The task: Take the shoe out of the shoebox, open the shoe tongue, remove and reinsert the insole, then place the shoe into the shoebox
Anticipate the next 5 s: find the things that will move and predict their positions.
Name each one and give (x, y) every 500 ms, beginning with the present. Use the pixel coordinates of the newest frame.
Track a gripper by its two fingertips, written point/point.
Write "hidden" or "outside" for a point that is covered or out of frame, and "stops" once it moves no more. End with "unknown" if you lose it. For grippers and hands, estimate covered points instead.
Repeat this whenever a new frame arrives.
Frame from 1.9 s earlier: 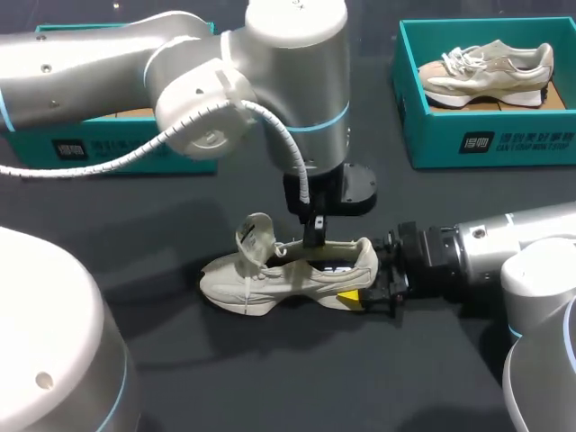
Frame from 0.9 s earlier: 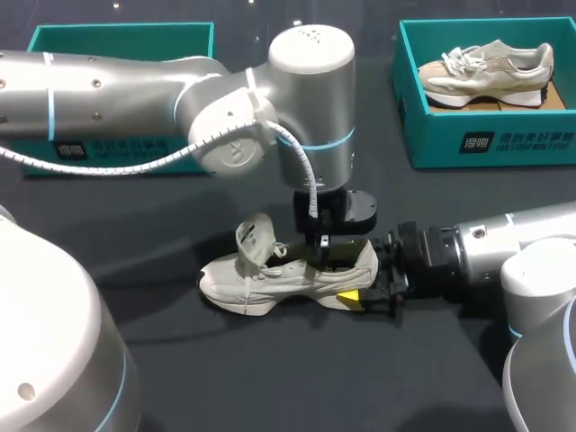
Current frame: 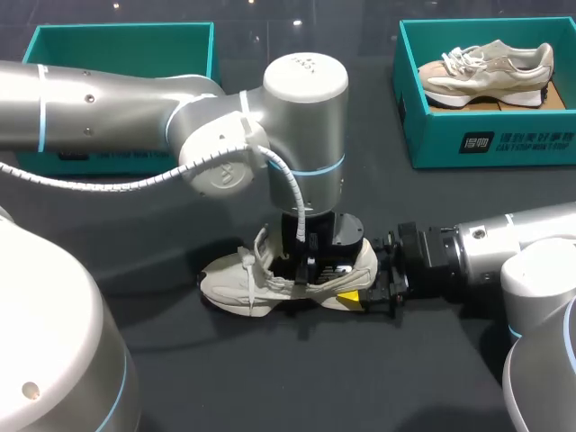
blue and black insole: (292, 279) (292, 279) (292, 276) (292, 275) (290, 272) (290, 266) (293, 260) (304, 258) stops
robot's left gripper: (306, 289)/(305, 296) (307, 282)/(307, 293) (304, 277)/(304, 279) (305, 276)/(305, 278) (295, 266)/(295, 267) (296, 259)/(296, 260) (303, 250)/(303, 251) (322, 240)/(323, 251) (327, 232)/(333, 264) (324, 228)/(331, 268) (331, 238)/(339, 266)

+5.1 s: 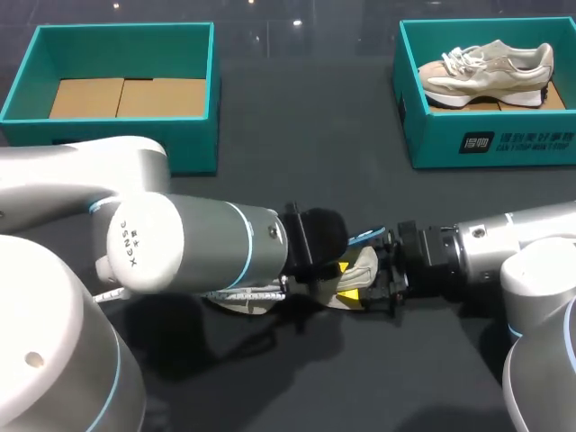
blue and black insole: (307, 258) (307, 258) (308, 255) (315, 241) (328, 219) (334, 186) (314, 169) (307, 152) (300, 135) (291, 129) (278, 137)
robot's left gripper: (334, 238)/(342, 264) (336, 237)/(345, 258) (343, 247)/(344, 249) (346, 221)/(347, 223) (368, 194)/(368, 196) (370, 166)/(369, 168) (340, 150)/(340, 152) (315, 112)/(315, 114) (305, 108)/(305, 110) (301, 87)/(301, 88) (282, 100)/(281, 101)

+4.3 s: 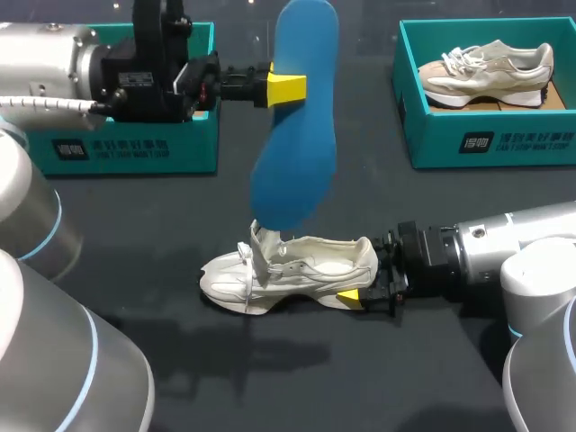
blue and black insole: (296, 125) (283, 134) (270, 143) (256, 151) stops
robot's left gripper: (306, 84)/(306, 86) (291, 92)/(291, 93) (273, 101)/(272, 102) (261, 107)/(261, 108) stops
robot's right gripper: (338, 297)/(336, 261) (338, 297)/(336, 261) (338, 297)/(336, 261) (338, 297)/(336, 261) (350, 297)/(347, 256) (364, 287)/(358, 247) (363, 282)/(357, 241) (357, 280)/(353, 238) (347, 267)/(345, 226) (338, 271)/(337, 230) (333, 254)/(330, 214)

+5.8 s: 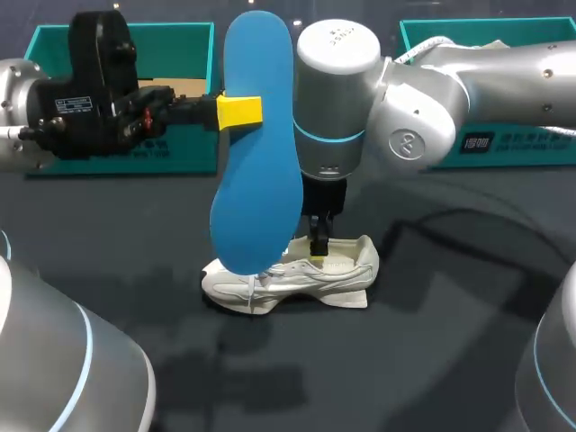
white sneaker: (290, 274) (290, 274) (296, 267) (302, 260) (305, 255) (308, 252) (308, 258) (310, 261) stops
robot's right gripper: (316, 260)/(315, 237) (315, 266)/(314, 251) (314, 259)/(314, 258) (321, 253)/(321, 252) (326, 253)/(328, 252) (327, 258)/(329, 257) (329, 269)/(331, 269) (332, 272)/(334, 272) (330, 278)/(337, 276) (315, 259)/(354, 255) (332, 239)/(370, 242)

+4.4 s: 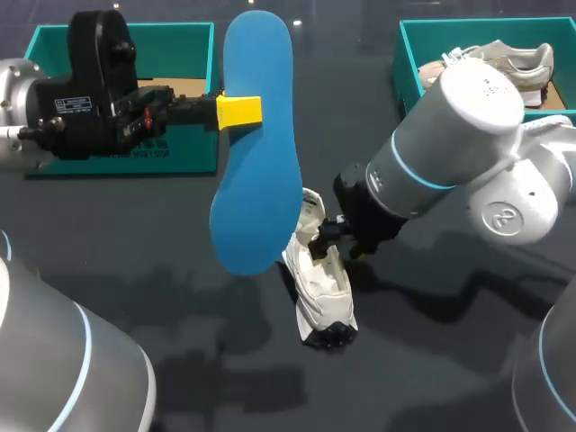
blue and black insole: (256, 151) (256, 151) (256, 151) (257, 147) (257, 141) (260, 128) (263, 113) (267, 98) (268, 97) (268, 100) (271, 106)
robot's left gripper: (261, 108)/(261, 109) (261, 108)/(261, 109) (261, 108)/(261, 109) (261, 108)/(261, 109) (261, 107)/(261, 108) (259, 98)/(258, 101) (258, 77)/(258, 80) (271, 86)/(271, 90) (272, 101)/(271, 106) (272, 101)/(272, 105) (285, 121)/(284, 124)
robot's right gripper: (313, 264)/(346, 260) (332, 246)/(372, 246) (355, 205)/(379, 216) (360, 170)/(369, 195) (365, 155)/(370, 189) (367, 141)/(368, 177) stops

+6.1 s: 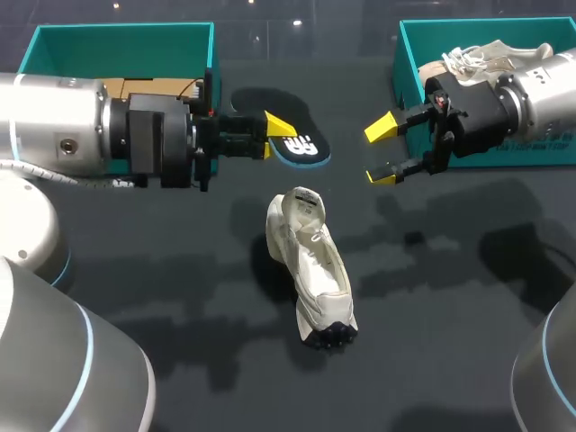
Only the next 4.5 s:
blue and black insole: (280, 125) (282, 126) (292, 140) (301, 139) (307, 143) (310, 146) (313, 148) stops
robot's left gripper: (294, 136)/(294, 140) (296, 137)/(296, 141) (303, 160)/(303, 163) (316, 163)/(316, 165) (322, 165)/(321, 166) (324, 171)/(323, 173) (325, 173)/(324, 175) (330, 173)/(329, 175) (331, 177)/(330, 179) (331, 182)/(330, 184)
robot's right gripper: (366, 140)/(367, 176) (366, 140)/(367, 176) (366, 140)/(367, 176) (366, 140)/(367, 176) (366, 140)/(368, 176) (344, 123)/(347, 160) (335, 124)/(337, 162) (309, 135)/(309, 163) (309, 145)/(308, 162) (310, 152)/(310, 154)

